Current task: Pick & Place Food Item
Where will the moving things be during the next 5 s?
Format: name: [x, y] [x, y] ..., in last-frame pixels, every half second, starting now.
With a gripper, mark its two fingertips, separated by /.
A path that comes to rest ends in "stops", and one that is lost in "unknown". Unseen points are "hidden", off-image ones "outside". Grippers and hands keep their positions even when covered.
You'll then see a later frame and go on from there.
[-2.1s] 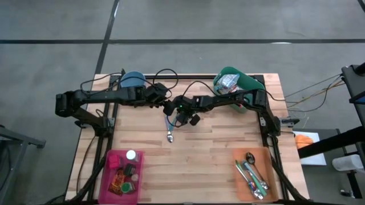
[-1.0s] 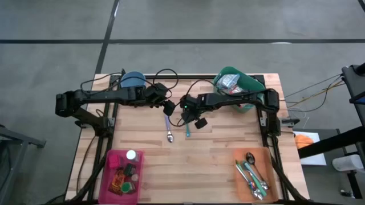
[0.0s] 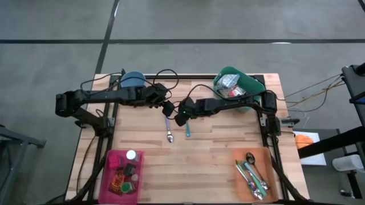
teal-handled spoon: [186, 120] [186, 120] [186, 120] [186, 120] [187, 118] [194, 118] [208, 127] [221, 136] [235, 153] [243, 169] [246, 178]
robot's right gripper: [182, 115]/[186, 112] [184, 116]/[188, 114] [184, 116]/[188, 114] [185, 116]/[187, 114] [186, 115]/[186, 115] [191, 114]/[191, 114] [199, 117]/[199, 117] [216, 130]/[216, 130] [236, 151]/[236, 151] [248, 165]/[248, 165] [249, 171]/[250, 171]

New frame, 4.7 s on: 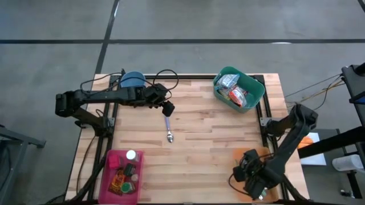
robot's right gripper: [249, 168]/[249, 168] [249, 171]/[250, 171] [249, 170]/[250, 170] [246, 171]/[251, 169] [245, 173]/[250, 172] [233, 150]/[237, 147] [229, 126]/[233, 122] [211, 112]/[211, 111] [209, 115]/[209, 114] stops

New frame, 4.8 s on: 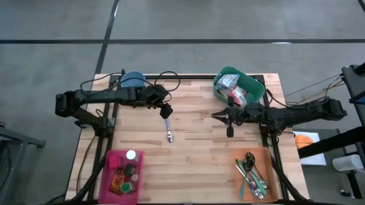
purple-handled spoon: [168, 129] [168, 129] [168, 129] [168, 129] [168, 129] [168, 129] [168, 129] [168, 129] [168, 129] [170, 129] [179, 126]
robot's left gripper: [164, 99]/[171, 106] [164, 99]/[171, 106] [164, 99]/[171, 106] [161, 118]/[169, 122] [162, 124]/[171, 125] [164, 129]/[173, 129] [164, 131]/[173, 130] [164, 132]/[173, 131] [167, 132]/[170, 132] [170, 132]/[170, 132] [179, 124]/[179, 124]

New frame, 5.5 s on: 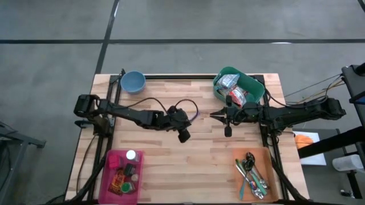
purple-handled spoon: [188, 122] [189, 127] [190, 130] stops
robot's left gripper: [190, 123]/[190, 123] [190, 127]/[191, 128] [191, 128]/[191, 129] [195, 130]/[195, 130] stops

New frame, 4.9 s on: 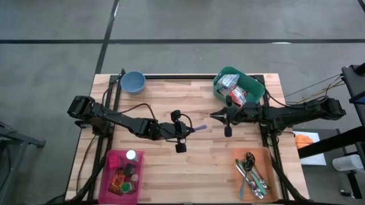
robot's right gripper: [210, 116]/[210, 115] [210, 119]/[210, 113] [210, 123]/[210, 109] [210, 123]/[210, 109] [210, 123]/[210, 109] [209, 120]/[210, 107] [210, 124]/[209, 110] [209, 129]/[208, 113] [195, 130]/[193, 115] [193, 130]/[192, 115] [200, 130]/[199, 114]

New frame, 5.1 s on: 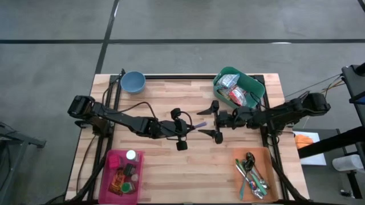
purple-handled spoon: [193, 128] [193, 128] [193, 128] [193, 127] [193, 127] [193, 127] [193, 126] [193, 125] [192, 124] [191, 122] [190, 120]
robot's left gripper: [195, 127]/[195, 128] [194, 127]/[195, 128] [195, 127]/[195, 128] [195, 127]/[195, 127] [195, 127]/[195, 128] [194, 127]/[195, 128] [195, 126]/[195, 127] [195, 124]/[195, 125] [194, 122]/[195, 127] [193, 118]/[196, 131] [193, 117]/[197, 132]
robot's right gripper: [198, 130]/[197, 114] [196, 130]/[195, 115] [196, 128]/[195, 118] [195, 124]/[195, 122] stops

